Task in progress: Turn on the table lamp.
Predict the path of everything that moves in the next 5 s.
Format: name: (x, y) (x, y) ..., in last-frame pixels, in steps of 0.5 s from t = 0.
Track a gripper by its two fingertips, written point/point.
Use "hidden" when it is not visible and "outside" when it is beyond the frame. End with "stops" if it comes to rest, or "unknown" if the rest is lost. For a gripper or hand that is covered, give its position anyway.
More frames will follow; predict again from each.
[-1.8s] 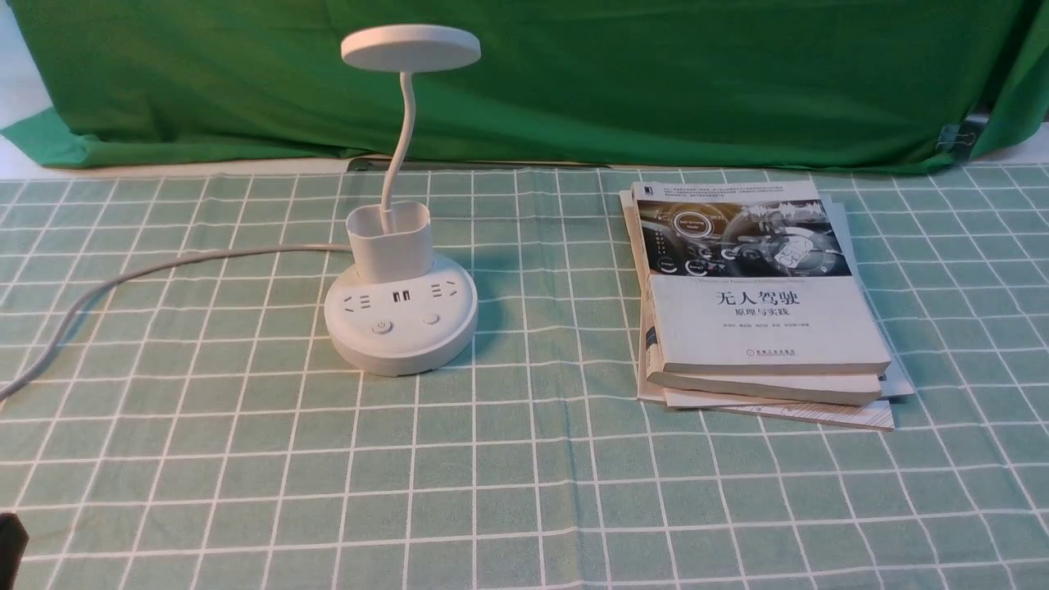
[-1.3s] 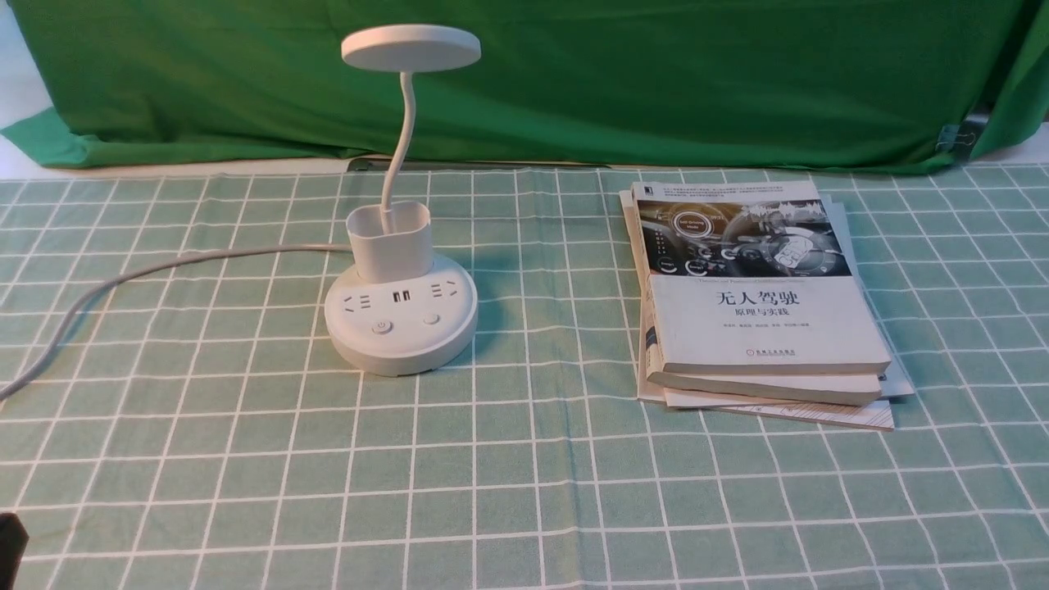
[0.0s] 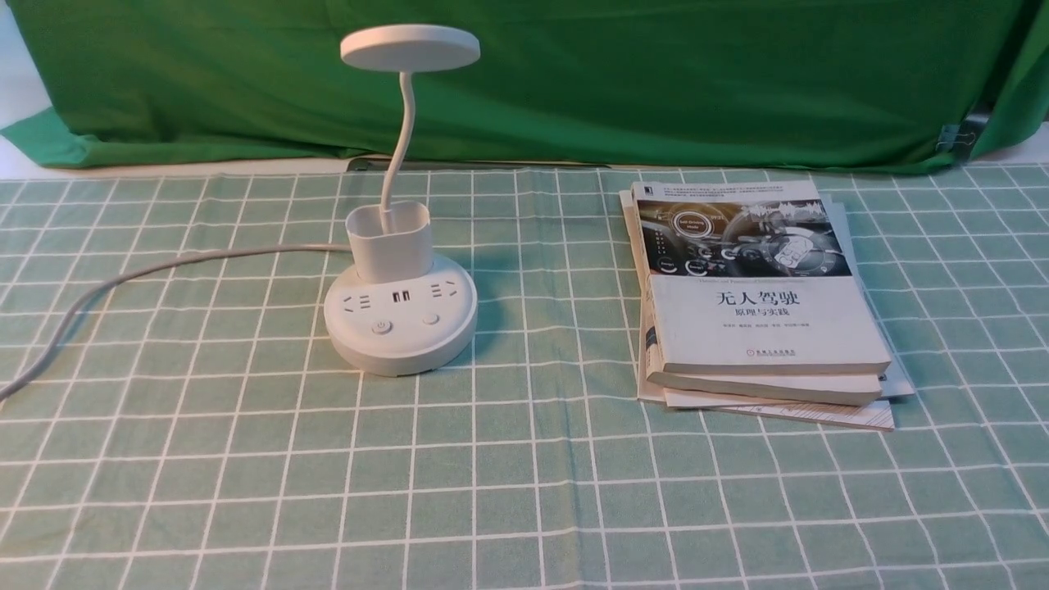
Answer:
robot's left gripper: outside (371, 351)/(373, 351) (443, 314)/(445, 314) (453, 317)/(455, 317) (455, 305)/(457, 306) (457, 308)/(459, 309) (461, 308)/(463, 308) (457, 283)/(459, 283) (450, 313)/(452, 313) (458, 305)/(460, 306) (447, 311)/(449, 311)

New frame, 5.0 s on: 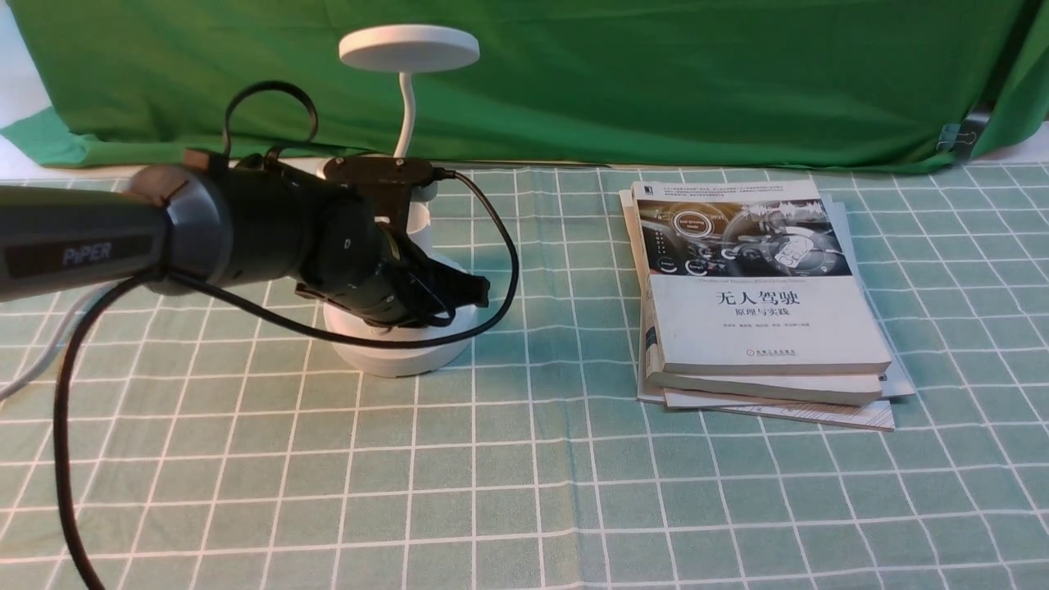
robot's left gripper: (447, 311)/(449, 311) (449, 320)/(452, 320) (454, 323)/(456, 323) (447, 318)/(450, 318) (389, 320)/(392, 320) (156, 280)/(159, 280) (92, 400)/(95, 401) outside outside stops

